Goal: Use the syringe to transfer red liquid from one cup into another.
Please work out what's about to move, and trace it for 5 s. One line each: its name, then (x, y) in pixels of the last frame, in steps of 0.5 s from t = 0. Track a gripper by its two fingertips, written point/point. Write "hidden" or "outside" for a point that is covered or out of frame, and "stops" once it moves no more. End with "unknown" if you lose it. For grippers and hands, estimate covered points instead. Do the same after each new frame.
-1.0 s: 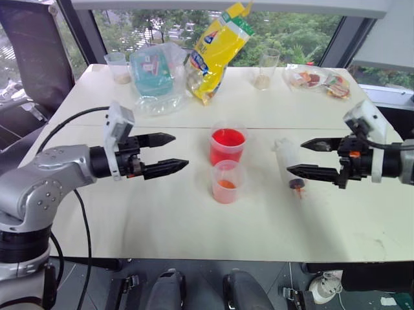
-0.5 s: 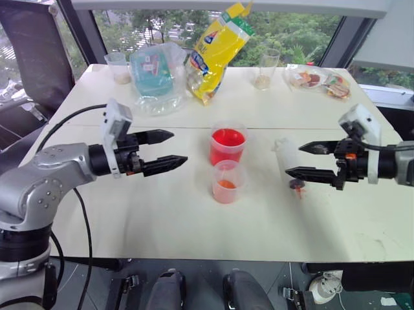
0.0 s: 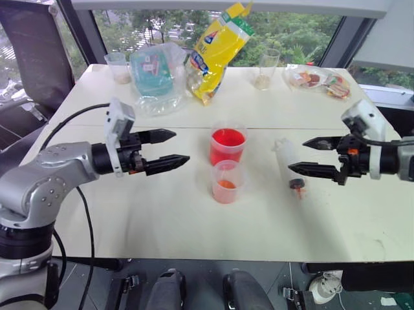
large clear plastic syringe: (290, 165) (290, 165) (290, 165) (281, 129) (267, 70) (234, 91) (229, 113) (227, 117) (228, 117) (230, 116) (231, 114)
left gripper: (177, 134)/(190, 158) (185, 129)/(199, 154) (186, 130)/(201, 154) (184, 125)/(200, 150) (182, 117)/(198, 141) (187, 98)/(201, 122) (218, 83)/(232, 109) (232, 83)/(243, 100) (235, 84)/(241, 89) (238, 81)/(244, 87) (240, 75)/(246, 81)
right gripper: (301, 145)/(288, 167) (287, 143)/(279, 152) (286, 152)/(273, 159) (278, 121)/(266, 125) (265, 63)/(255, 64) (242, 79)/(223, 83) (236, 104)/(218, 109) (234, 110)/(216, 115) (234, 109)/(215, 115) (237, 109)/(219, 114) (238, 108)/(220, 114)

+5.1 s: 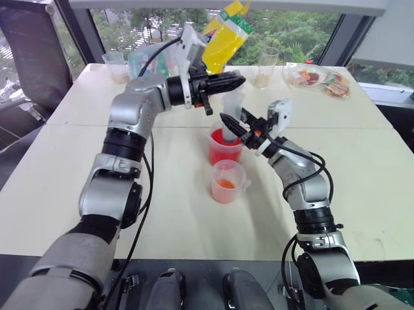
large clear plastic syringe: (232, 113) (232, 108) (237, 96) (243, 82) (237, 125) (234, 131) (234, 133) (232, 136) (230, 139) (251, 121) (276, 100)
left gripper: (240, 74)/(246, 79) (240, 67)/(250, 81) (222, 68)/(237, 91) (201, 70)/(217, 93) (212, 68)/(227, 90) (229, 71)/(239, 88) (242, 83)/(244, 91) (239, 90)/(240, 96) (236, 94)/(238, 99) (222, 99)/(228, 112) (204, 105)/(214, 127)
right gripper: (239, 108)/(220, 114) (237, 103)/(219, 109) (243, 92)/(222, 100) (251, 79)/(226, 89) (242, 119)/(222, 128) (240, 126)/(220, 135) (240, 127)/(221, 136) (238, 126)/(218, 136) (237, 127)/(217, 137) (255, 109)/(238, 116) (277, 89)/(265, 92)

